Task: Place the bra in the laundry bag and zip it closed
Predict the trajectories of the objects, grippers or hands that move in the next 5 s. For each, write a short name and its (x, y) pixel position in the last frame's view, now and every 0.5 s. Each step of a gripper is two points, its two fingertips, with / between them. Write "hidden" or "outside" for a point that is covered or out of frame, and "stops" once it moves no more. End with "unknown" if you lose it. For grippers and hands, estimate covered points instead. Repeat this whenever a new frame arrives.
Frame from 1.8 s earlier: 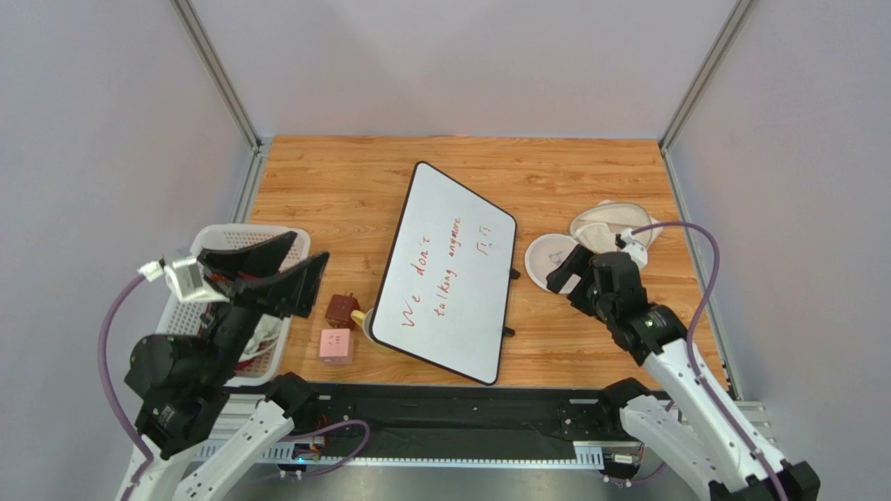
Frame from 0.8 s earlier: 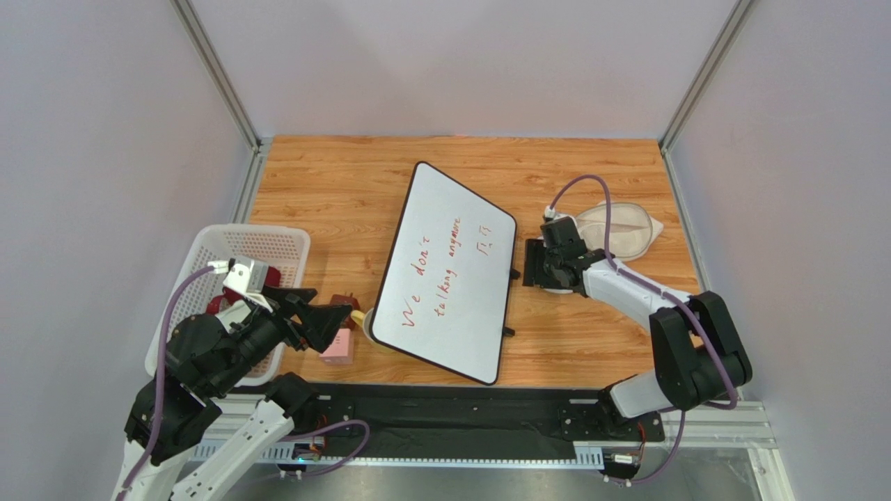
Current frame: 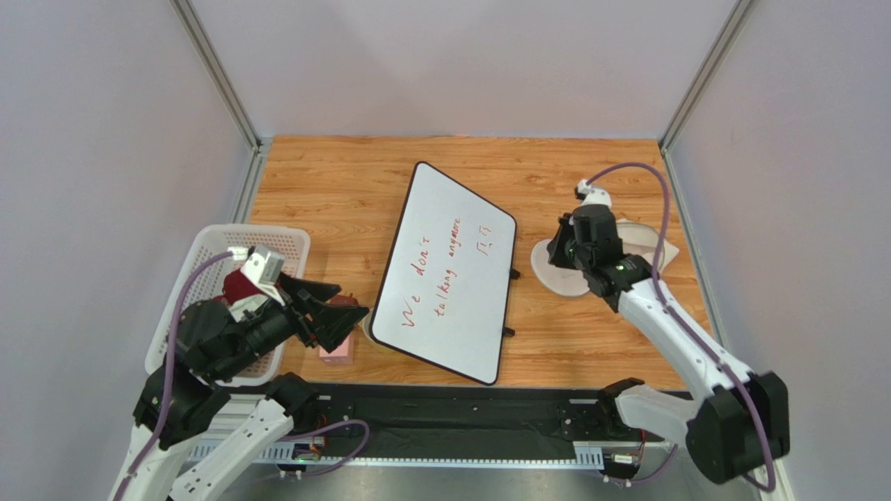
white mesh laundry bag: (601, 259) (600, 260) (599, 260) (599, 260) (601, 259) (605, 256) (608, 255) (608, 255) (598, 258) (589, 259) (582, 258)
robot's left gripper: (342, 286)/(369, 304) (476, 248)/(498, 259) (496, 261)/(521, 272) (491, 257)/(518, 269) (502, 249)/(535, 262) (525, 257)/(559, 266) (539, 276)/(560, 299) (541, 270)/(548, 285) (555, 252)/(555, 252) (546, 226)/(546, 226) (539, 224)/(539, 224)
robot's right gripper: (551, 247)/(551, 247) (570, 233)/(581, 240) (573, 284)/(585, 295) (577, 293)/(584, 300) (588, 293)/(588, 293) (590, 279)/(590, 279) (585, 276)/(585, 276) (586, 274)/(586, 274) (609, 252)/(620, 272) (614, 253)/(621, 262) (600, 260)/(619, 273)

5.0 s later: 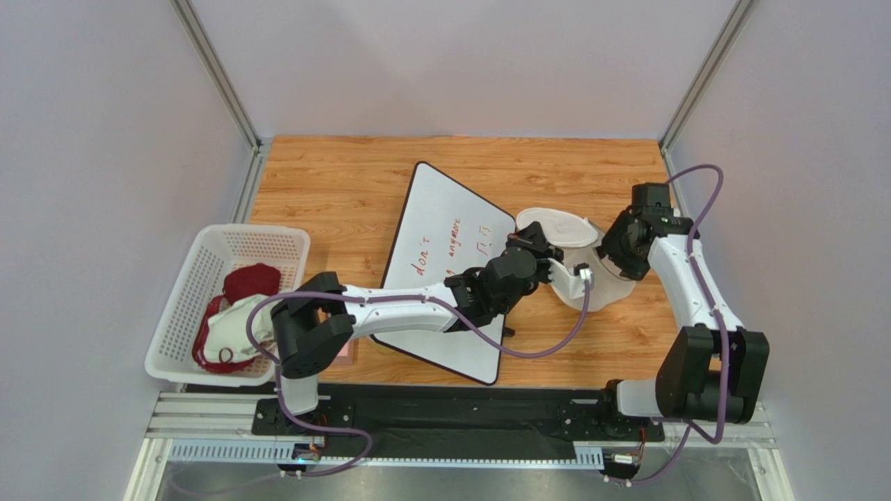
white mesh laundry bag: (582, 257) (575, 254) (572, 254) (574, 257) (578, 255) (588, 252) (590, 272) (595, 300) (586, 305) stops
robot's left gripper: (538, 225)/(538, 225) (530, 226)/(530, 226) (529, 225)/(529, 225) (528, 225)/(528, 225) (529, 228)/(529, 228) (531, 229)/(531, 229) (545, 231)/(545, 231) (540, 231)/(554, 265) (459, 216)/(484, 239) (289, 230)/(314, 215) (253, 298)/(273, 275)
robot's right gripper: (601, 258)/(622, 272) (622, 247)/(650, 263) (631, 250)/(632, 250) (634, 227)/(660, 246) (622, 263)/(626, 266) (636, 233)/(636, 233) (648, 276)/(649, 277) (643, 289)/(653, 300) (634, 274)/(666, 309) (583, 233)/(628, 249) (527, 241)/(570, 247)

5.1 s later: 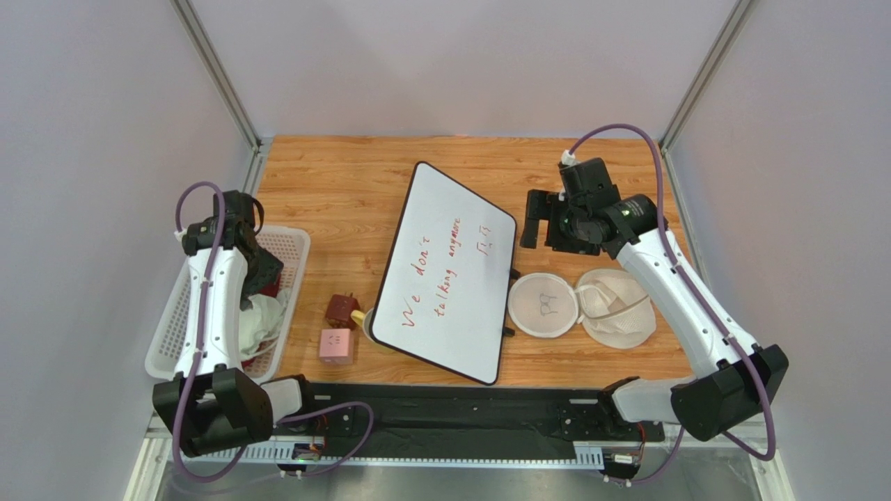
white bra: (244, 327) (244, 327) (244, 327) (246, 322) (250, 305) (270, 241) (366, 130) (455, 206) (494, 227) (490, 229) (503, 233)
robot's left gripper: (249, 306)/(270, 284) (243, 329)/(263, 313) (247, 327)/(266, 314) (258, 326)/(258, 326) (221, 276)/(221, 276) (234, 195)/(234, 195) (354, 67)/(354, 67) (460, 124)/(460, 124) (501, 184)/(501, 184) (495, 192)/(495, 192) (490, 208)/(498, 210)
robot's right gripper: (524, 242)/(567, 247) (512, 242)/(553, 245) (509, 237)/(549, 242) (508, 236)/(549, 242) (495, 256)/(536, 257) (492, 260)/(533, 259) (489, 234)/(526, 229) (480, 272)/(505, 235) (494, 286)/(516, 243) (476, 254)/(504, 223) (485, 224)/(485, 224)

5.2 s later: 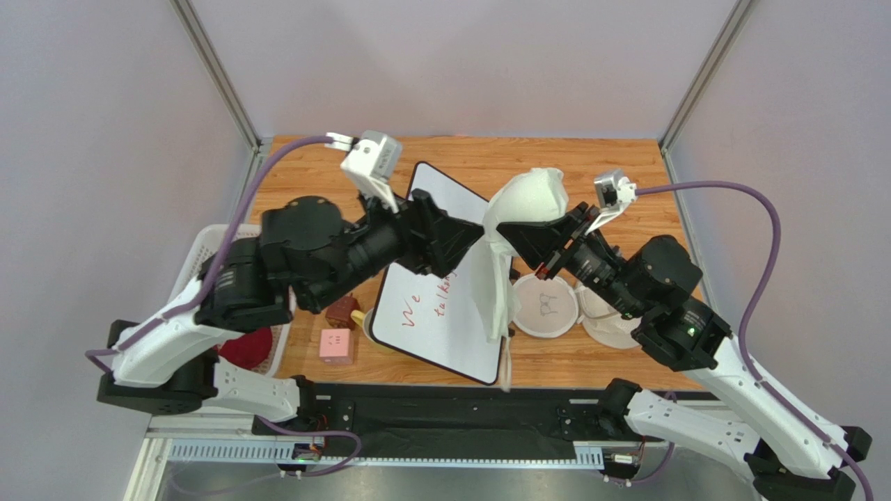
white bra: (518, 234) (526, 231) (535, 245) (532, 252) (537, 248) (539, 255) (530, 255) (515, 272) (472, 355) (488, 396) (498, 369)
robot's left gripper: (450, 213)/(484, 227) (428, 276)/(443, 299) (491, 299)/(504, 317) (481, 279)/(503, 284) (502, 269)/(513, 253) (519, 268)/(527, 254) (516, 264)/(518, 262) (510, 282)/(510, 282) (449, 376)/(449, 376) (460, 403)/(460, 403) (467, 382)/(467, 382)
robot's right gripper: (502, 224)/(502, 224) (513, 233)/(513, 233) (525, 235)/(525, 235) (523, 242)/(523, 242) (520, 252)/(520, 252) (524, 270)/(524, 270) (523, 278)/(523, 278) (531, 319)/(549, 319) (548, 363)/(557, 331) (538, 385)/(524, 344) (541, 389)/(523, 348)

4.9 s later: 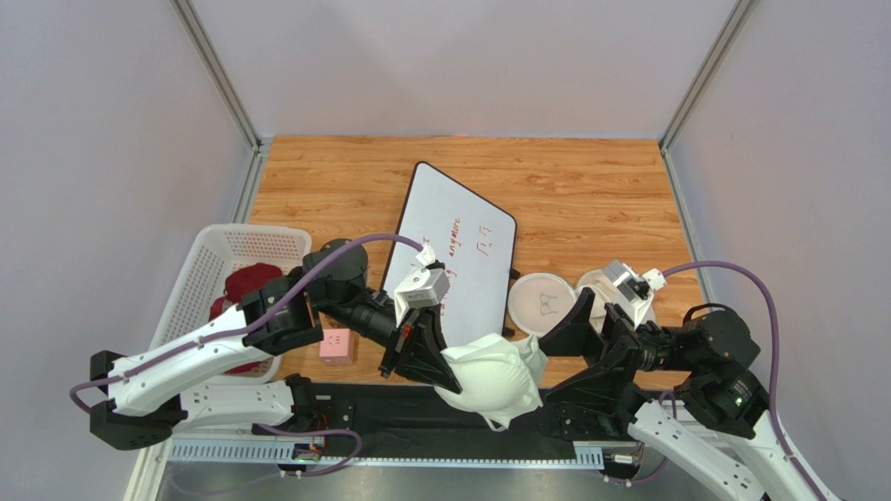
white bra: (491, 376) (512, 352) (566, 310) (608, 273) (621, 260) (615, 253) (613, 251) (615, 274) (613, 293) (613, 296) (603, 280)
robot's left gripper: (463, 388)/(463, 388) (488, 367)/(488, 367) (458, 276)/(473, 297) (509, 274)/(523, 281) (539, 283)/(557, 286) (550, 308)/(567, 312) (539, 313)/(555, 315) (540, 311)/(556, 312) (543, 300)/(558, 300) (539, 278)/(553, 276) (559, 243)/(580, 234)
robot's right gripper: (544, 393)/(527, 351) (526, 370)/(517, 349) (547, 317)/(547, 317) (618, 246)/(618, 246) (639, 226)/(640, 226) (611, 211)/(612, 211) (611, 207)/(611, 207) (628, 245)/(629, 246) (625, 282)/(626, 283) (620, 286)/(621, 286) (597, 265)/(598, 265)

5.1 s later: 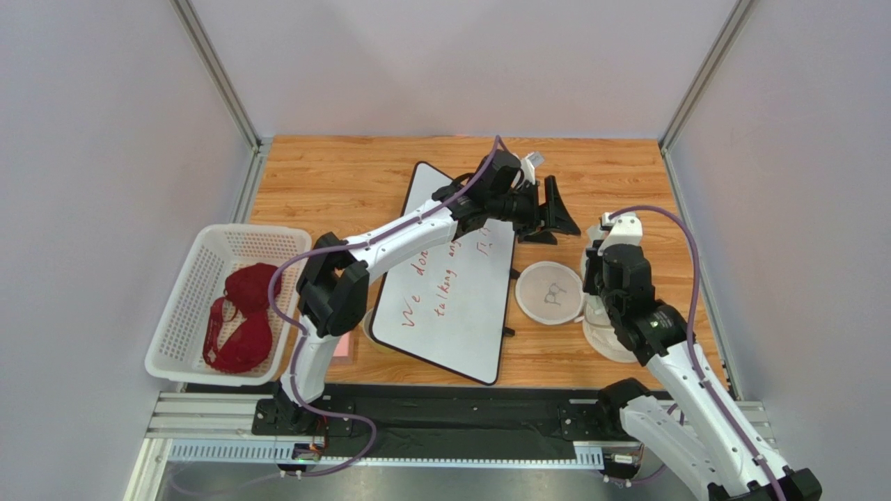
white bra: (601, 278) (582, 268) (564, 267) (564, 249) (562, 244) (592, 233) (607, 248) (611, 274) (613, 284) (614, 296) (613, 323)
robot's left gripper: (558, 242)/(580, 233) (555, 245)/(581, 236) (558, 249)/(567, 246) (560, 240)/(560, 240) (552, 221)/(552, 221) (584, 205)/(584, 205) (600, 219)/(600, 219) (604, 250)/(604, 250) (602, 261)/(602, 261) (610, 278)/(610, 278) (605, 317)/(605, 317)
robot's right gripper: (592, 263)/(593, 263) (568, 259)/(568, 259) (555, 264)/(555, 264) (547, 272)/(587, 258) (623, 254)/(668, 279) (629, 296)/(662, 331) (633, 316)/(643, 331) (633, 327)/(633, 327) (632, 334)/(632, 334) (629, 322)/(629, 322) (625, 314)/(625, 315)

